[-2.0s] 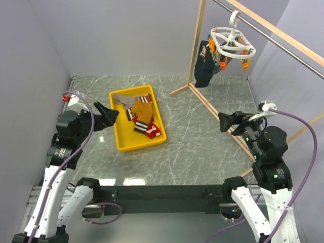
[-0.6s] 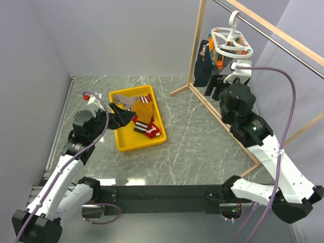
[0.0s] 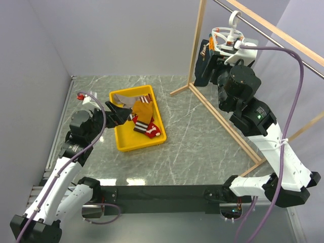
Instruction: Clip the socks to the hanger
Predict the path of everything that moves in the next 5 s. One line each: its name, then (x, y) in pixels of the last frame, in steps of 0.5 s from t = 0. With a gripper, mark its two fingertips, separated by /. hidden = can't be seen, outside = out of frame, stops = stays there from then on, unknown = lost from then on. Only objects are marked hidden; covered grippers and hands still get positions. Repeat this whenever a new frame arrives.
robot's left gripper: (118, 112)/(131, 110) (116, 112)/(129, 109) (114, 112)/(127, 109) (116, 111)/(128, 108) (117, 110)/(129, 108) (118, 110)/(130, 107) (122, 113)/(136, 106) (127, 125)/(137, 115) (135, 132)/(143, 122) (142, 135)/(149, 125) (143, 130)/(147, 124)
robot's right gripper: (210, 60)/(229, 63) (203, 61)/(221, 63) (208, 60)/(227, 61) (211, 55)/(229, 56) (217, 53)/(223, 54) (214, 54)/(219, 54) (212, 54)/(217, 55) (212, 56)/(217, 56) stops

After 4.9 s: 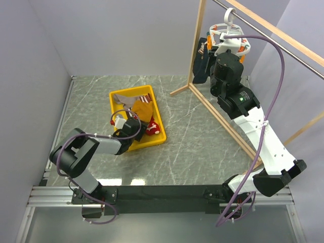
mustard sock with striped cuff: (143, 115) (142, 113) (141, 111) (141, 110) (138, 107) (131, 106) (132, 113) (139, 123) (141, 127) (141, 130) (141, 130)
red Christmas sock: (149, 127) (147, 126) (145, 126) (143, 125) (136, 124) (129, 114) (131, 113) (135, 129) (139, 134) stops
robot's left gripper: (144, 131)/(148, 124) (141, 128)/(143, 125) (138, 126)/(140, 123) (136, 124)/(139, 120) (131, 119)/(131, 119) (126, 103)/(126, 103) (130, 100)/(130, 100) (139, 117)/(141, 118) (127, 116)/(143, 115) (135, 129)/(149, 124) (139, 134)/(150, 129)
robot's right gripper: (212, 57)/(217, 58) (214, 57)/(219, 57) (214, 56)/(219, 57) (215, 58)/(220, 58) (216, 58)/(220, 58) (217, 60)/(222, 60) stops

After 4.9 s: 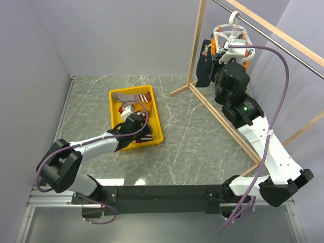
mustard sock with striped cuff: (141, 130) (140, 128) (130, 118) (126, 118) (125, 119) (125, 119) (125, 119) (125, 119) (125, 119) (127, 117) (143, 108)
robot's left gripper: (139, 133)/(150, 128) (143, 129)/(143, 129) (129, 107)/(129, 107) (125, 111)/(125, 109) (113, 105)/(127, 97) (118, 107)/(131, 119) (129, 108)/(133, 124) (132, 111)/(133, 126) (134, 115)/(135, 123) (137, 118)/(137, 118) (148, 96)/(148, 96)

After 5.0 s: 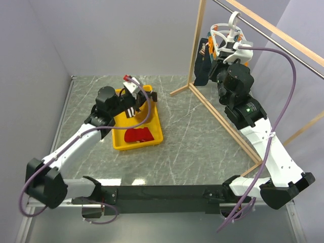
white round clip hanger: (229, 42) (224, 43) (221, 45) stops
mustard sock with striped cuff: (144, 107) (174, 112) (201, 105) (202, 104) (203, 105) (202, 100) (203, 102) (205, 99) stops
dark navy sock: (202, 62) (200, 63) (198, 66) (198, 68) stops
robot's left gripper: (151, 94)/(151, 94) (181, 87)/(181, 87) (207, 79)/(207, 79) (212, 81)/(212, 81) (212, 85)/(212, 85) (209, 82)/(209, 82) (210, 78)/(210, 78) (212, 80)/(212, 80) (212, 79)/(212, 79) (211, 78)/(211, 78) (210, 77)/(210, 77)
robot's right gripper: (214, 61)/(219, 62) (209, 59)/(214, 59) (208, 59)/(213, 60) (211, 61)/(215, 61) stops

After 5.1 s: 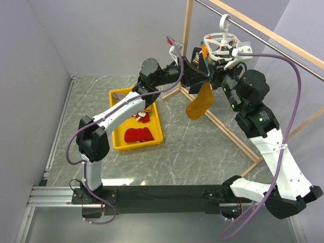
dark navy sock: (198, 70) (197, 71) (195, 71) (195, 68) stops
robot's left gripper: (210, 78)/(210, 78) (209, 78)/(209, 78) (208, 77)/(208, 77) (208, 75)/(208, 75) (208, 75)/(208, 75) (208, 75)/(208, 75) (207, 75)/(207, 75) (207, 75)/(207, 75) (207, 75)/(207, 75) (207, 75)/(207, 75) (173, 73)/(183, 78)
robot's right gripper: (209, 64)/(214, 63) (208, 63)/(213, 62) (203, 65)/(215, 62) (218, 67)/(231, 66) (226, 69)/(242, 67) (221, 67)/(237, 65) (225, 65)/(241, 63) (224, 64)/(240, 62) (227, 62)/(234, 61) (225, 63)/(230, 62) (229, 62)/(234, 62)

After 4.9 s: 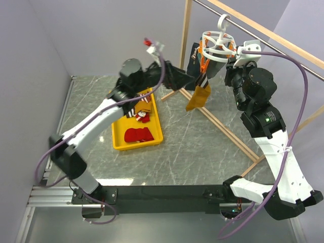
mustard sock with striped cuff: (139, 108) (139, 108) (139, 108) (139, 108) (139, 107) (139, 108) (140, 107) (140, 106) (150, 110) (168, 117) (182, 123)
robot's left gripper: (185, 72)/(193, 78) (130, 98)/(146, 96) (127, 115)/(135, 104) (126, 114)/(131, 105) (126, 112)/(134, 104) (123, 113)/(132, 104) (123, 116)/(132, 107) (129, 111)/(130, 111) (136, 102)/(136, 102) (150, 90)/(150, 90) (180, 110)/(180, 110)
robot's right gripper: (229, 62)/(234, 62) (228, 62)/(233, 62) (227, 62)/(232, 62) (227, 62)/(231, 62) (227, 62)/(232, 62) (227, 62)/(232, 62) (227, 62)/(232, 61) (227, 62)/(232, 61) (228, 62)/(233, 61) (225, 60)/(229, 60) (222, 60)/(226, 59)

